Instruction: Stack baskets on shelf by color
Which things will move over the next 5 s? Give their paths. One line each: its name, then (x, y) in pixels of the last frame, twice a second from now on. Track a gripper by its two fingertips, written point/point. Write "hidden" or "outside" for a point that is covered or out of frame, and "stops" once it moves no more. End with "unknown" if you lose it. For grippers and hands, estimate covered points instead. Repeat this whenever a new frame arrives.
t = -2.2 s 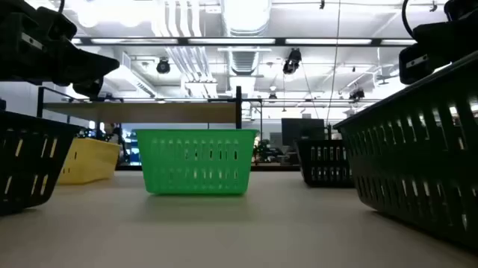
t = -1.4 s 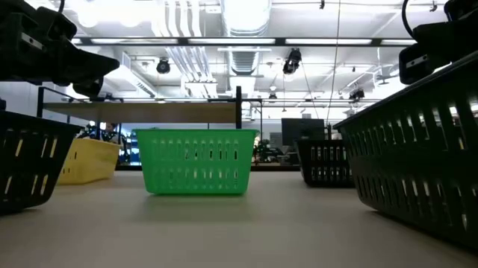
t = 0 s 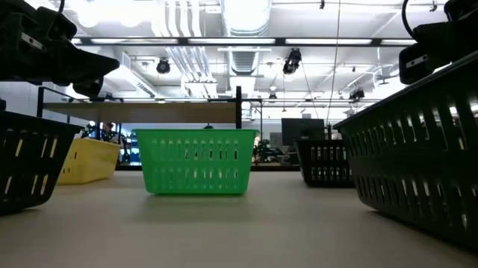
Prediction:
yellow plastic basket: (82, 161) (82, 161) (82, 161) (82, 161) (82, 161) (82, 161) (81, 154) (123, 75) (174, 23) (200, 46) (200, 78)
robot's left gripper: (129, 68)/(129, 68) (128, 22)/(128, 22) (131, 50)/(131, 50) (85, 92)/(85, 92) (60, 119)/(50, 112) (57, 146)/(46, 143) (62, 149)/(62, 149) (74, 19)/(74, 19) outside (204, 19)/(204, 19) (206, 73)/(206, 73)

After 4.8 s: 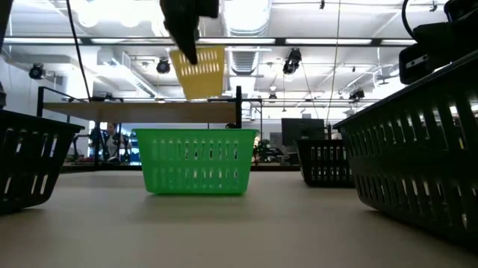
yellow plastic basket: (199, 71) (203, 88) stops
black plastic basket: (21, 161) (21, 161) (21, 161) (21, 161) (21, 161) (21, 161) (21, 161) (21, 161) (21, 161) (22, 159) (25, 145)
robot's left gripper: (202, 60)/(202, 60) (205, 83)/(205, 83) (210, 84)/(210, 84) (209, 75)/(208, 73) (190, 26)/(190, 19) outside outside outside outside outside outside
robot's right gripper: (415, 41)/(415, 41) (415, 41)/(415, 41) (415, 41)/(415, 41) (415, 41)/(415, 41) (415, 41)/(415, 41) (415, 40)/(415, 40) (413, 18)/(413, 18) (400, 19)/(400, 19) (398, 20)/(398, 20) (398, 21)/(398, 21) (393, 24)/(393, 24)

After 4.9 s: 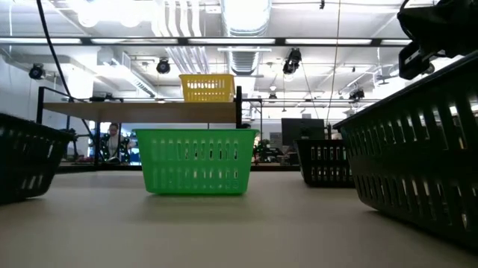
black plastic basket: (16, 157) (59, 96) (101, 35) (105, 45) (99, 74) (102, 86) (99, 90) stops
robot's left gripper: outside outside outside (110, 38)/(110, 38) (98, 66)/(98, 66) (100, 80)/(100, 80) (97, 90)/(97, 90) (99, 89)/(97, 89) (112, 50)/(108, 46) outside outside
robot's right gripper: (395, 23)/(395, 23) (391, 26)/(391, 26) (387, 29)/(387, 29) (382, 35)/(382, 35) (382, 35)/(382, 35) (382, 34)/(382, 34) (382, 34)/(382, 34) (381, 35)/(381, 35) (381, 35)/(381, 35) (377, 36)/(377, 37) (310, 13)/(310, 13)

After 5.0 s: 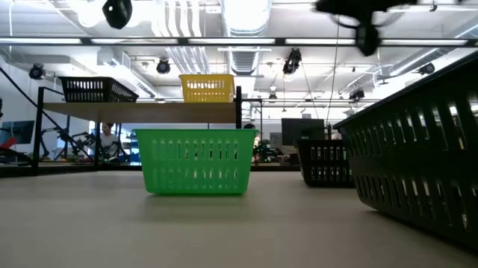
green plastic basket: (196, 161) (196, 161) (196, 160) (196, 159) (184, 132) (156, 64) (146, 35) (156, 58) (155, 70) (154, 81) (154, 89)
robot's left gripper: outside (115, 13)/(115, 13) (90, 54)/(90, 54) (54, 79)/(54, 78) (50, 76)/(50, 75) (42, 91)/(42, 91) (37, 111)/(37, 111) (25, 116)/(25, 116) (28, 116)/(28, 116) stops
robot's right gripper: (310, 13)/(310, 13) (242, 18)/(242, 19) (189, 59)/(199, 73) (209, 138)/(213, 139) (192, 85)/(192, 85) outside outside (155, 54)/(155, 54) (156, 71)/(156, 71) (154, 79)/(155, 78) (153, 78)/(158, 77)

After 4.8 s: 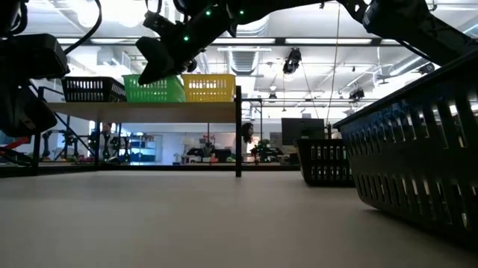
robot's left gripper: (30, 115)/(30, 114) (30, 115)/(30, 114) (30, 114)/(30, 114) (51, 37)/(51, 37) outside (153, 43)/(150, 40) (158, 77)/(154, 74) (157, 80)/(156, 79) (156, 77)/(156, 75) (153, 64)/(153, 62) (159, 8)/(159, 4)
robot's right gripper: (153, 78)/(157, 77) (156, 80)/(162, 78) (145, 57)/(153, 56) (200, 13)/(205, 18) (228, 29)/(232, 31) (301, 32)/(303, 34) (306, 33)/(309, 36) (307, 34)/(309, 37) (305, 35)/(307, 38) (317, 23)/(319, 26) (369, 51)/(373, 52)

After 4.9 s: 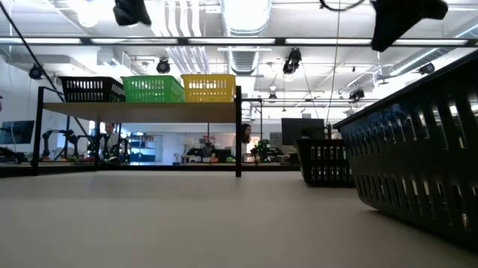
green plastic basket: hidden hidden hidden hidden (344, 107) (243, 41) (151, 10) (132, 7) (134, 9) (134, 10) (125, 9)
robot's left gripper: (157, 21)/(156, 17) outside outside outside outside outside outside outside outside outside outside
robot's right gripper: (373, 46)/(377, 46) (350, 95)/(357, 94) (341, 143)/(352, 141) (341, 139)/(342, 139) (344, 88)/(344, 88) outside outside outside outside outside outside

